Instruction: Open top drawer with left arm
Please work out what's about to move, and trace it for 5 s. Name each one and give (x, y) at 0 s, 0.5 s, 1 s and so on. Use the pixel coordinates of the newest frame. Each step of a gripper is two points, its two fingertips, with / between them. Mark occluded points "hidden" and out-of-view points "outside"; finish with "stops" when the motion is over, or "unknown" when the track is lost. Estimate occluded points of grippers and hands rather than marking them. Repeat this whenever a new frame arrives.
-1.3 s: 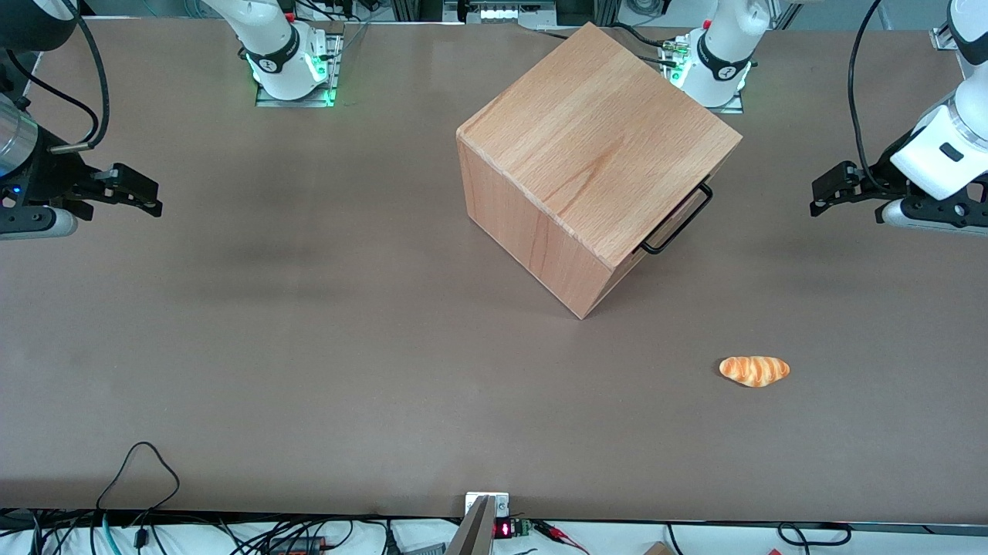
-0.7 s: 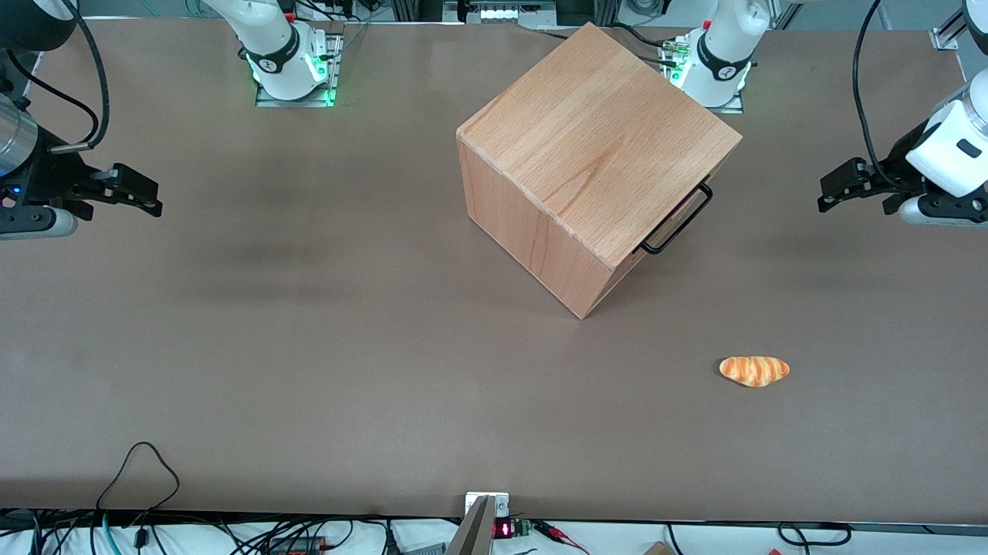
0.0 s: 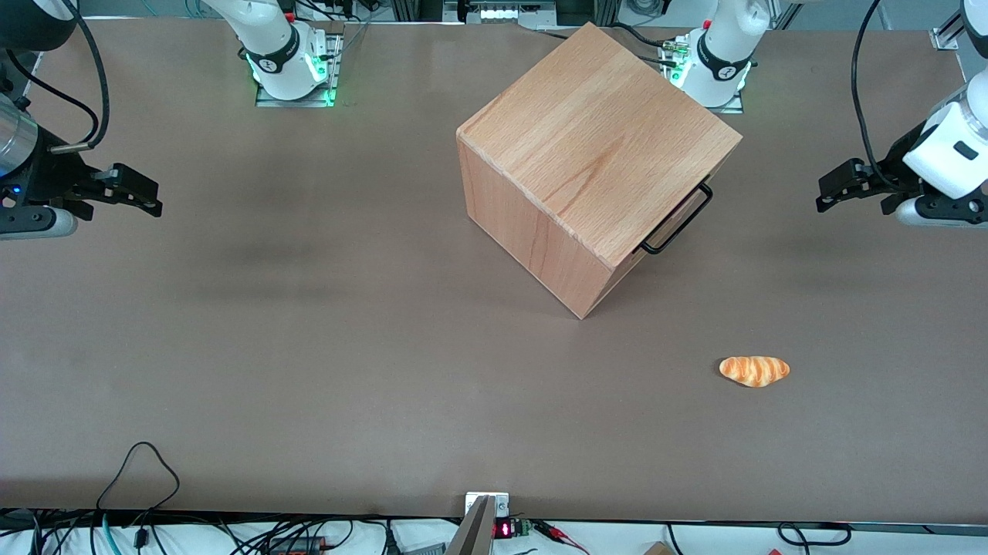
wooden drawer with black handle: (604, 170) (604, 170) (604, 170) (604, 170) (604, 170) (604, 170) (604, 170) (613, 178) (634, 196) (675, 230) (688, 241)
right gripper: (817, 208)/(820, 188) (781, 210)/(782, 191) (735, 210)/(736, 194) (708, 211)/(710, 198) (693, 214)/(696, 201) (680, 217)/(683, 205) (677, 223)/(680, 211) (684, 234)/(688, 222) (702, 251)/(707, 240) (744, 282)/(749, 270) (762, 290)/(765, 277)

